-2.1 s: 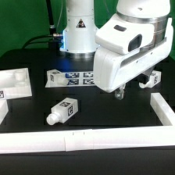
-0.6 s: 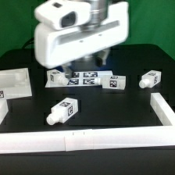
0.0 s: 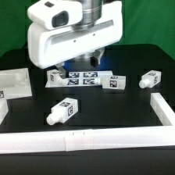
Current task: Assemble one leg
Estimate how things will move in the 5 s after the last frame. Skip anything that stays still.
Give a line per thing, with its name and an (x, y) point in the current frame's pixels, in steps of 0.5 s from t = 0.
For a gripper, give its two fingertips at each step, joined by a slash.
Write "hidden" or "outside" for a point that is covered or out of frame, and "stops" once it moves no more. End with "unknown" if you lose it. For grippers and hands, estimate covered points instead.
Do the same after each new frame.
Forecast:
white square tabletop: (4, 84) (4, 84) (4, 84) (4, 84) (4, 84) (4, 84) (4, 84) (4, 84) (4, 84) (11, 81) (22, 77)
gripper: (65, 76)/(90, 66) (26, 74)/(48, 61) (29, 74)/(50, 62) (16, 71)/(41, 62) (15, 71)/(41, 63) (14, 81)/(38, 77) (12, 81)/(36, 77) (9, 81)/(32, 78) (14, 84)/(33, 81) (23, 83)/(25, 82) (43, 72)/(45, 72)

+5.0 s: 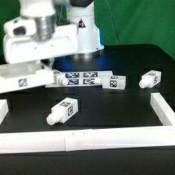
white square tabletop: (22, 77) (36, 80) (52, 74) (65, 72) (92, 71) (101, 80) (126, 94) (128, 99) (122, 103) (123, 106) (121, 107)
gripper: (43, 72)/(45, 72) (59, 69)/(60, 68) (76, 64)/(77, 63) (87, 63)/(88, 62) (109, 66)/(110, 66) (115, 71)/(115, 70) (132, 81)/(131, 81) (131, 83)/(131, 82) (121, 90)/(121, 89) (120, 91)/(120, 90) (121, 94)/(121, 93)

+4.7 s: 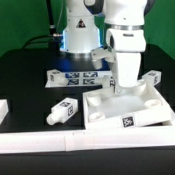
white square tabletop: (124, 106) (119, 107) (116, 110) (119, 112) (120, 113) (120, 113) (120, 113) (120, 114) (123, 115) (124, 115) (124, 115)
gripper: (117, 93)/(117, 92) (118, 94)/(118, 93) (115, 96)/(115, 96) (119, 98)/(119, 97) (118, 100)/(118, 97) (124, 103)/(118, 92) (124, 103)/(119, 92) (122, 99)/(120, 96) (120, 98)/(120, 97) (120, 98)/(120, 97) (119, 92)/(117, 85)

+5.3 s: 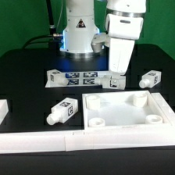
gripper: (115, 83)/(115, 74) (114, 82)/(114, 73) (110, 83)/(113, 74) (111, 86)/(113, 78) (111, 84)/(112, 80) (110, 82)/(116, 79) (108, 82)/(117, 80) (108, 82)/(118, 81) (103, 81)/(124, 79) (102, 86)/(125, 83) (99, 83)/(122, 81)

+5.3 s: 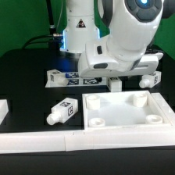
white threaded table leg: (114, 83) (114, 83) (114, 83) (118, 77) (122, 72) (126, 66) (135, 69) (139, 76) (139, 81) (148, 83) (152, 87)
gripper: (101, 81)/(123, 79) (101, 83)/(123, 82) (107, 84)/(120, 84) (112, 79)/(122, 78) (115, 71)/(126, 69) (120, 64)/(132, 63) (124, 63)/(136, 62) (131, 64)/(145, 63) (131, 72)/(145, 71) (142, 74)/(156, 73) (145, 83)/(159, 82)

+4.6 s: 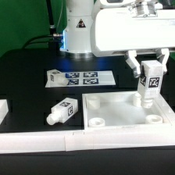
white threaded table leg: (150, 84) (153, 88) (156, 93) (157, 97) (158, 101) (157, 102) (158, 102) (158, 102) (159, 103) (158, 102) (155, 102)
gripper: (143, 75)/(157, 74) (145, 85)/(159, 84) (156, 86)/(169, 85) (151, 88)/(164, 87) (151, 92)/(164, 91) (151, 93)/(164, 92) (143, 95)/(171, 92) (144, 92)/(173, 89) (141, 96)/(172, 91) (145, 95)/(169, 92) (148, 94)/(164, 94)

